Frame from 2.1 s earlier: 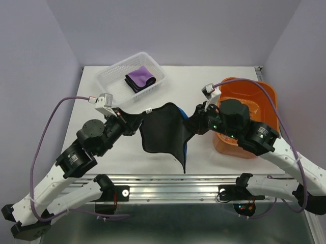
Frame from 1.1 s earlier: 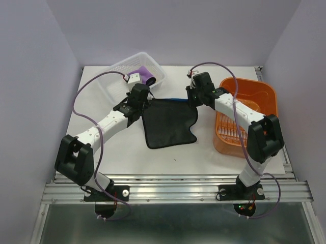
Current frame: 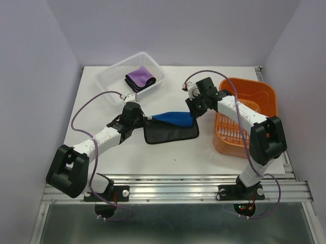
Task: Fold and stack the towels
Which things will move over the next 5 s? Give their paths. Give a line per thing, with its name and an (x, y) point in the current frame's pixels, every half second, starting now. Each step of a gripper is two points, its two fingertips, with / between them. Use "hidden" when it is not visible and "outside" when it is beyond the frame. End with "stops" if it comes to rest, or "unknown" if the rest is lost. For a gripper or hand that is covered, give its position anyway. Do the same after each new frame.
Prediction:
blue and black towel: (171, 128) (172, 128) (172, 129) (170, 129) (167, 129) (164, 129) (164, 129) (164, 129) (164, 129) (163, 128) (156, 121)
robot's left gripper: (145, 119)/(145, 119) (146, 129)/(149, 128) (136, 133)/(150, 129) (137, 134)/(151, 129) (127, 136)/(140, 127) (132, 134)/(142, 127) (135, 126)/(142, 122) (138, 125)/(141, 123) (140, 122)/(140, 122) (139, 120)/(139, 120) (128, 104)/(128, 104)
robot's right gripper: (190, 116)/(193, 114) (188, 119)/(191, 116) (175, 122)/(190, 117) (173, 136)/(189, 133) (163, 142)/(178, 140) (168, 131)/(185, 133) (176, 128)/(192, 132) (175, 129)/(191, 132) (176, 131)/(188, 133) (180, 129)/(181, 129) (178, 116)/(178, 116)

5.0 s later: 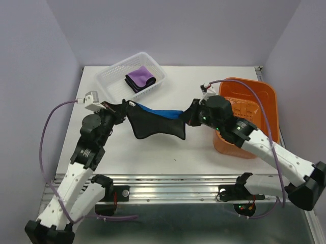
blue and black towel: (156, 121) (154, 137) (159, 141) (166, 133) (167, 138) (167, 141) stops
robot's left gripper: (127, 104)/(127, 104) (123, 119)/(123, 119) (133, 118)/(133, 118) (138, 111)/(138, 111) (140, 127)/(140, 127) (138, 138)/(138, 138) (139, 144)/(139, 144) (139, 147)/(141, 146) (132, 149)/(145, 142) (131, 146)/(144, 139) (134, 143)/(144, 138)
robot's right gripper: (179, 116)/(179, 116) (182, 132)/(182, 132) (184, 124)/(184, 124) (183, 116)/(183, 116) (186, 125)/(186, 125) (189, 136)/(189, 136) (191, 142)/(191, 142) (191, 144)/(192, 144) (189, 145)/(196, 146) (180, 138)/(195, 138) (174, 142)/(188, 142)

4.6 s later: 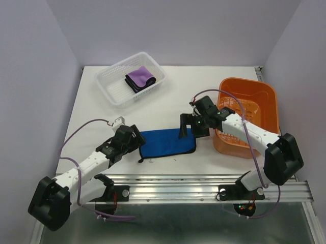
blue and black towel: (167, 143) (167, 143) (167, 143) (163, 141) (157, 140) stops
robot's left gripper: (132, 145)/(144, 139) (134, 142)/(143, 138) (138, 142)/(144, 139) (138, 140)/(138, 140) (132, 135)/(132, 135) (135, 136)/(135, 136) (142, 132)/(142, 132) (150, 129)/(150, 129) (159, 134)/(159, 134) (164, 133)/(164, 133) (165, 134)/(168, 134)
robot's right gripper: (178, 138)/(193, 138) (175, 143)/(189, 143) (175, 141)/(190, 140) (179, 134)/(194, 134) (179, 135)/(194, 136) (184, 139)/(188, 140) (182, 142)/(183, 142) (172, 143)/(173, 143) (169, 144)/(171, 144) stops

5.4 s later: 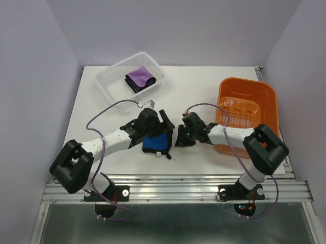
blue and black towel: (157, 140) (157, 140) (158, 139) (158, 139) (162, 139) (163, 142) (164, 142) (165, 141) (166, 138) (159, 127) (150, 102)
robot's left gripper: (162, 131)/(174, 126) (144, 129)/(159, 123) (136, 147)/(150, 141) (143, 150)/(150, 146) (142, 141)/(147, 138) (142, 133)/(152, 129) (140, 144)/(152, 139) (151, 141)/(158, 138) (157, 136)/(157, 136) (151, 121)/(151, 121) (146, 97)/(146, 97)
robot's right gripper: (175, 145)/(179, 145) (172, 145)/(186, 144) (165, 135)/(179, 131) (158, 129)/(169, 121) (168, 136)/(176, 132) (169, 140)/(178, 138) (171, 141)/(180, 140) (171, 141)/(180, 140) (171, 141)/(180, 141) (177, 132)/(187, 132) (179, 130)/(194, 130)

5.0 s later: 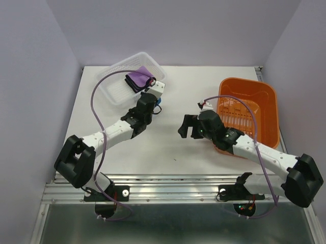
blue and black towel: (150, 102) (147, 92) (147, 86) (147, 85) (145, 82) stops
robot's left gripper: (146, 97)/(146, 97) (143, 81)/(143, 81) (143, 75)/(143, 75) (140, 74)/(140, 74) (142, 72)/(142, 72) (137, 71)/(137, 71) (136, 69)/(139, 74) (130, 60)/(140, 71) (133, 53)/(144, 65) (138, 71)/(148, 81) (130, 59)/(143, 67)
robot's right gripper: (179, 130)/(194, 130) (185, 125)/(201, 125) (193, 121)/(210, 122) (199, 122)/(215, 123) stops

